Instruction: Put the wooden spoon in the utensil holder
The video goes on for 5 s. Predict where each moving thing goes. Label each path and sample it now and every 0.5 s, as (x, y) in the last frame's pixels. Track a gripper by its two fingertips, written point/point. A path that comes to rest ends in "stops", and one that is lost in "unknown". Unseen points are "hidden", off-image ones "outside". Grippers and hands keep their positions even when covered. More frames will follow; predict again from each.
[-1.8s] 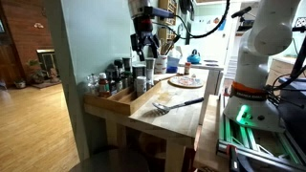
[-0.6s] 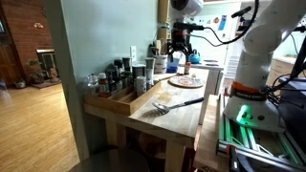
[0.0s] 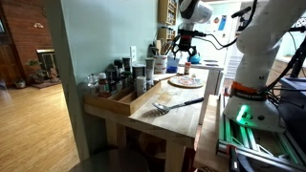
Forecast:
wooden spoon: (171, 76) (171, 76) (171, 76) (171, 76) (171, 76) (171, 76) (171, 76) (172, 75) (175, 69) (174, 75) (174, 75)
gripper: (188, 62)/(175, 60) (187, 63)/(174, 60) (186, 64)/(174, 62) (183, 69)/(173, 67) (180, 73)/(171, 71) (180, 76)/(173, 75) (178, 76)/(175, 75) (177, 75)/(175, 74) (179, 66)/(176, 66) (181, 54)/(179, 53) (180, 51)/(177, 50)

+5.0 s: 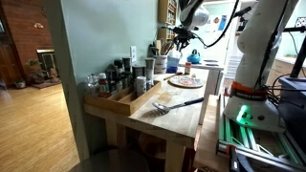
wooden spoon: (174, 75) (174, 75) (174, 75) (174, 75) (174, 75) (173, 75) (172, 75) (173, 67) (175, 55) (176, 43) (177, 38)
gripper: (180, 51)/(177, 50) (177, 59)/(173, 58) (179, 66)/(170, 63) (178, 72)/(170, 70) (179, 76)/(171, 74) (176, 76)/(173, 75) (175, 75)/(174, 74) (178, 67)/(176, 67) (176, 53)/(175, 52) (180, 38)/(179, 37) (180, 38)/(178, 37)

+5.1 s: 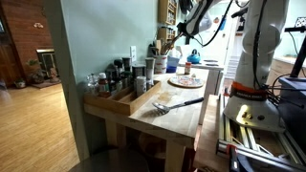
wooden spoon: (177, 37) (178, 31) (166, 20) (164, 21) (167, 26) (166, 28) (164, 34) (162, 39) (160, 44) (159, 53) (159, 56)
gripper: (180, 36)/(179, 35) (182, 27)/(180, 25) (165, 16)/(163, 15) (164, 18)/(163, 16) (167, 24)/(165, 23) (167, 24)/(165, 23) (165, 31)/(163, 31) (164, 31)/(163, 31) (161, 39)/(160, 39) (161, 47)/(159, 46) (161, 47)/(159, 47)

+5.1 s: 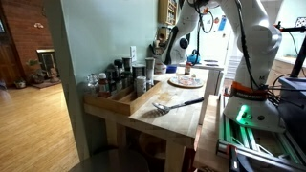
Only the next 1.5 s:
gripper: (163, 46)/(158, 46) (165, 40)/(157, 38) (167, 38)/(159, 35) (167, 41)/(159, 38)

